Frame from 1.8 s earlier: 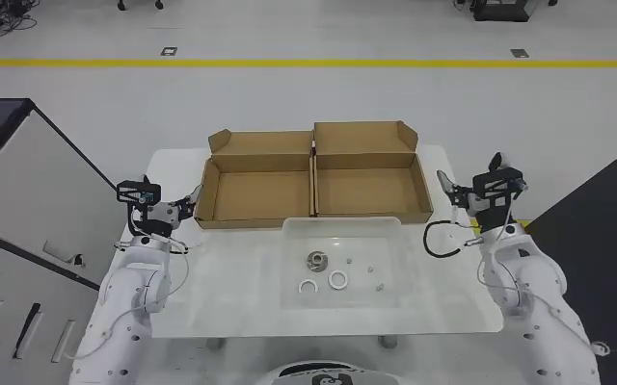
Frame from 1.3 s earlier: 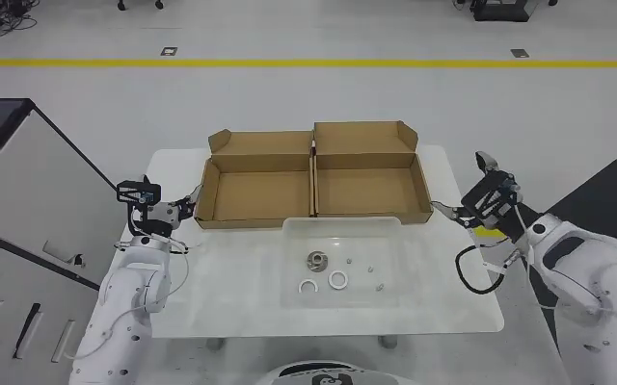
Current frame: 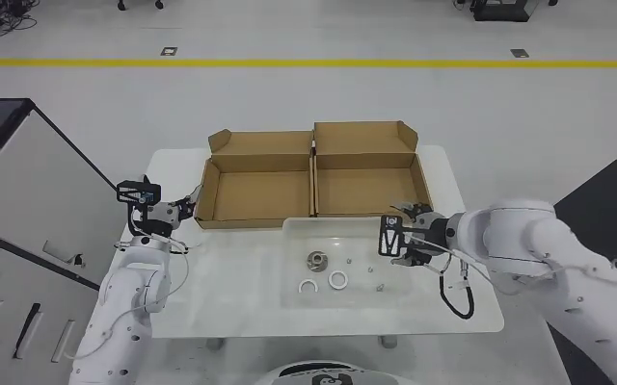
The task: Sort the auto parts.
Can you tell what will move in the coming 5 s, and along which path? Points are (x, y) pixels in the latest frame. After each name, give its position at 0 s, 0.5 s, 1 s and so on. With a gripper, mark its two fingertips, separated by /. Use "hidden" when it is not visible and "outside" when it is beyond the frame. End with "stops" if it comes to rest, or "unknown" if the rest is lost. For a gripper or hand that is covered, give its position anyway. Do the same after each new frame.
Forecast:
robot's right gripper: (394, 265)/(400, 200) (398, 287)/(397, 223) (395, 293)/(391, 232) (393, 291)/(389, 229) (395, 288)/(389, 225) (390, 287)/(384, 226) (390, 287)/(381, 228) (387, 284)/(381, 249) (385, 287)/(379, 256) (385, 290)/(381, 261) (385, 292)/(381, 264)

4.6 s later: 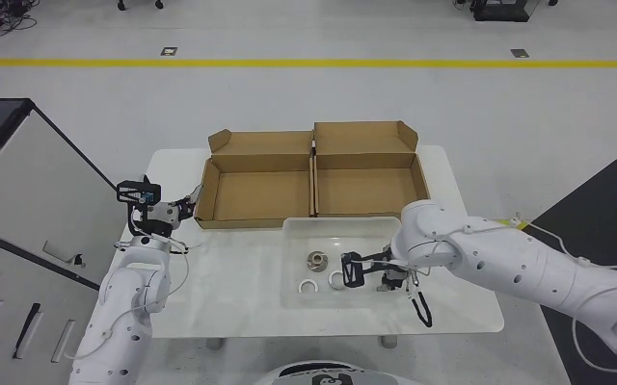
silver hex-head bolt: (380, 288) (380, 288) (380, 288) (380, 288) (379, 289) (376, 285) (371, 268) (371, 264) (373, 237) (383, 191) (397, 144)
robot's right gripper: (386, 290)/(381, 262) (385, 292)/(381, 265) (385, 291)/(382, 267) (384, 291)/(381, 271) (381, 283)/(381, 282) (378, 279)/(378, 279) (374, 261)/(373, 261) (374, 256)/(374, 255) (368, 234)/(368, 233) (378, 192)/(377, 192) (389, 139)/(389, 138)

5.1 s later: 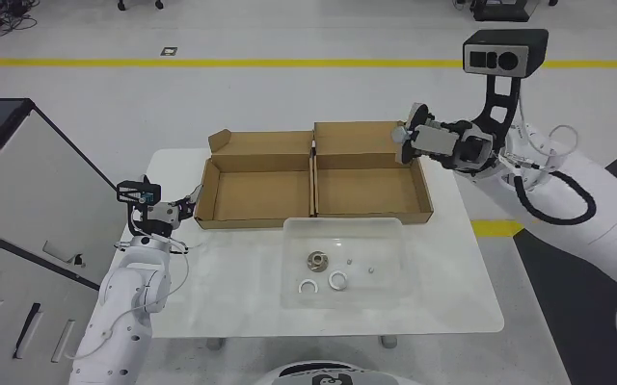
silver hex-head bolt: (400, 135) (400, 135) (459, 112) (534, 92) (453, 132) (445, 134) (437, 135) (476, 125) (504, 120) (503, 120) (443, 108)
robot's right gripper: (397, 134)/(396, 134) (397, 134)/(396, 134) (440, 119)/(438, 119) (530, 98)/(528, 98) (430, 143)/(429, 143) (490, 127)/(488, 127) (439, 134)/(438, 134) (469, 130)/(468, 130) (488, 126)/(486, 126) (488, 126)/(486, 126) (429, 111)/(429, 111)

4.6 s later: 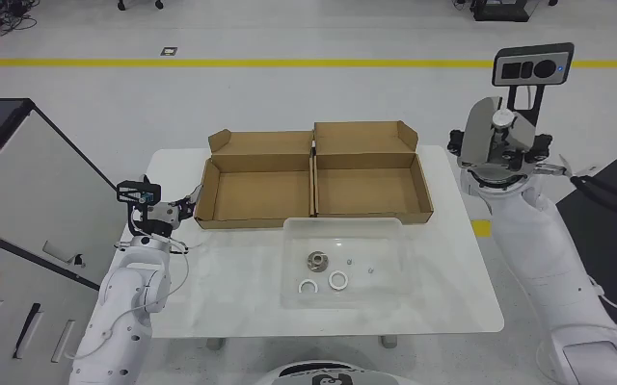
silver hex-head bolt: (503, 119) (428, 105) (378, 100) (367, 109) hidden hidden hidden hidden (389, 193) stops
robot's right gripper: (487, 125)/(485, 125) (419, 107)/(419, 107) (381, 98)/(382, 97) (371, 104)/(372, 104) (383, 135)/(383, 135) (392, 163)/(392, 163) (402, 179)/(403, 179) (401, 190)/(401, 190) (390, 195)/(408, 184) (373, 183)/(409, 158) (369, 194)/(400, 154)

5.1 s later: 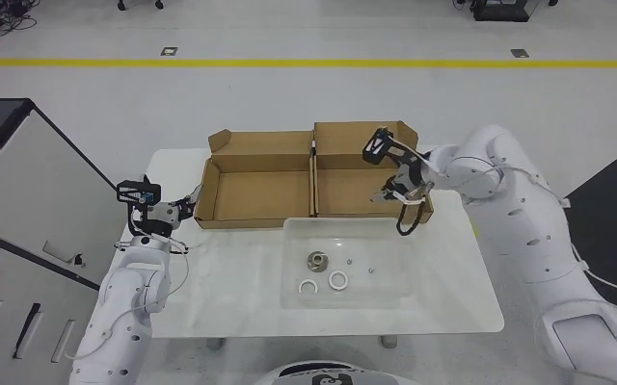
silver socket-head bolt: (370, 269) (370, 269) (370, 269) hidden (370, 269) (370, 269) (370, 269) (370, 269) (367, 269) (359, 266) (352, 264)
robot's right gripper: (371, 203)/(400, 160) (370, 248)/(391, 197) (373, 258)/(392, 206) (370, 273)/(383, 216) (374, 285)/(382, 229) (375, 281)/(379, 247) (374, 280)/(377, 254) (372, 279)/(375, 256) (372, 276)/(375, 258) (370, 266)/(370, 265) (356, 260)/(356, 259)

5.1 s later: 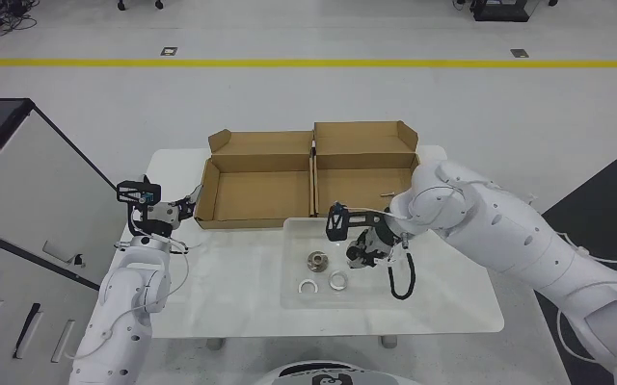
silver socket-head bolt: (350, 264) (348, 260) (360, 205) (405, 214) (451, 222) (481, 242) (533, 221) (529, 187) (517, 172) (504, 157) (490, 160)
robot's right gripper: (354, 261)/(354, 261) (352, 256)/(352, 255) (359, 206)/(359, 206) (383, 187)/(383, 187) (440, 224)/(439, 225) (466, 245)/(464, 245) (514, 226)/(512, 226) (512, 193)/(510, 194) (419, 193)/(418, 193) (485, 165)/(484, 165) (473, 166)/(471, 167)

